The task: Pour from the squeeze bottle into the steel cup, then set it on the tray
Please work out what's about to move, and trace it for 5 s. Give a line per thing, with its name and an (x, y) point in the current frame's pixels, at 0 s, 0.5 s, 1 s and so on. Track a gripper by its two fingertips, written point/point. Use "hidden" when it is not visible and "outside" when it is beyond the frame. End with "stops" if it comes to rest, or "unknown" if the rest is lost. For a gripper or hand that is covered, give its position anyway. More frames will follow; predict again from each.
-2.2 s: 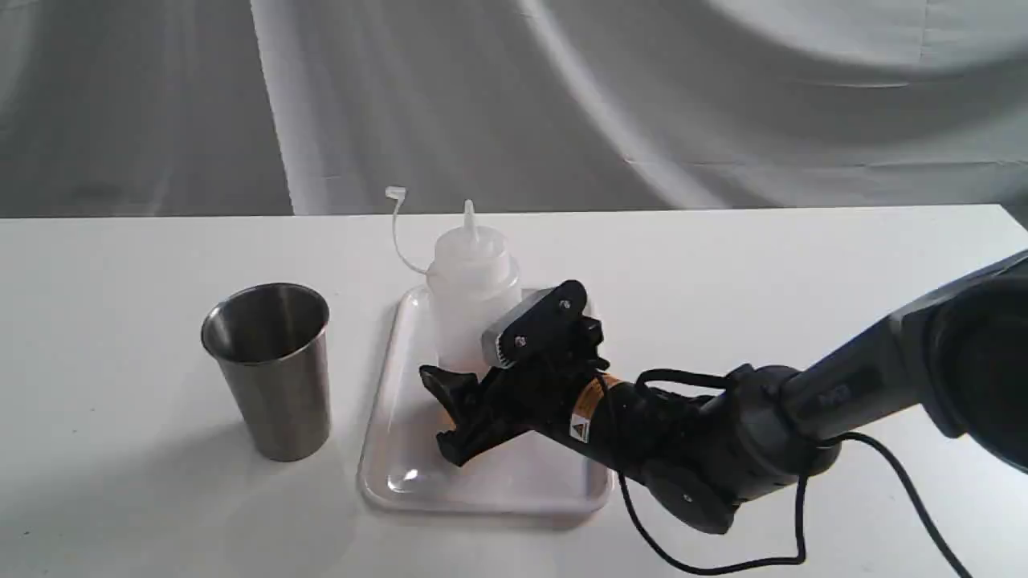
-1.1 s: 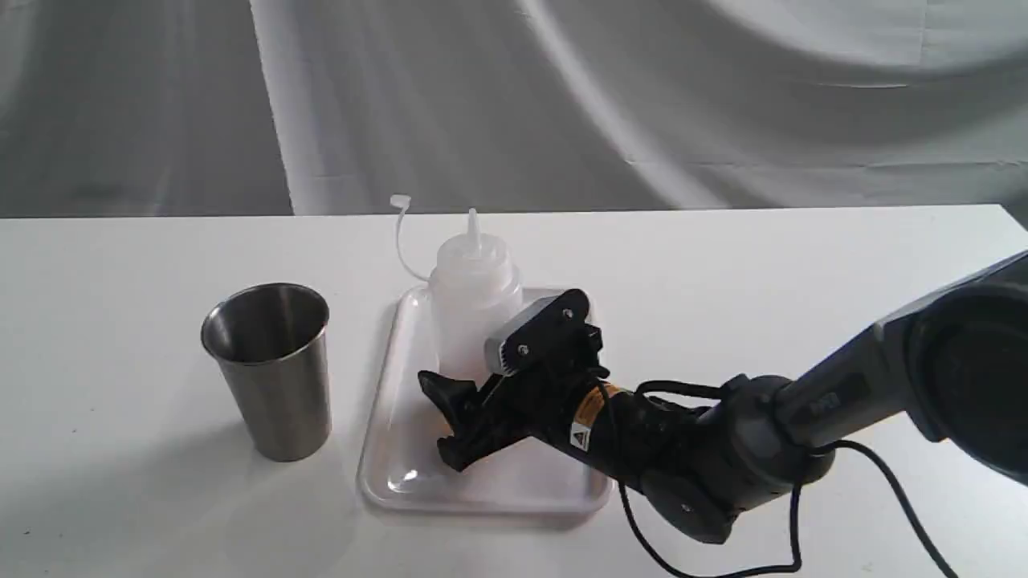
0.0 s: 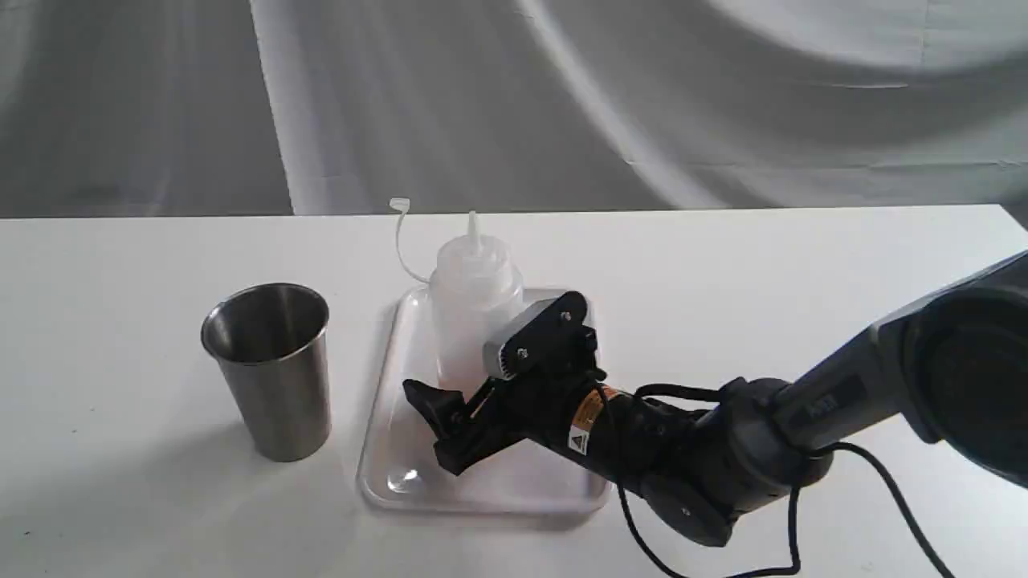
robot's right gripper: (414, 388)/(487, 331) (421, 399)/(495, 341) (435, 408)/(512, 346) (435, 391)/(512, 324) (488, 419)/(573, 351) (559, 426)/(657, 344) (644, 431)/(754, 311) (769, 396)/(886, 272) (781, 420)/(782, 418) (940, 503)/(940, 503) (987, 576)/(987, 576)

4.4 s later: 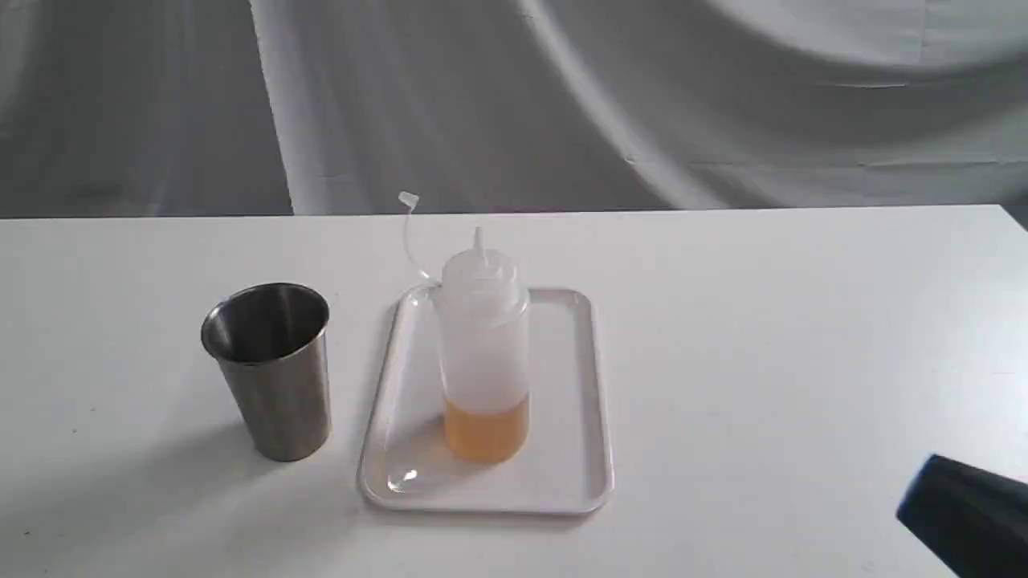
robot's right gripper: (900, 474)/(900, 474) (993, 572)/(993, 572) outside outside outside outside outside outside outside stops

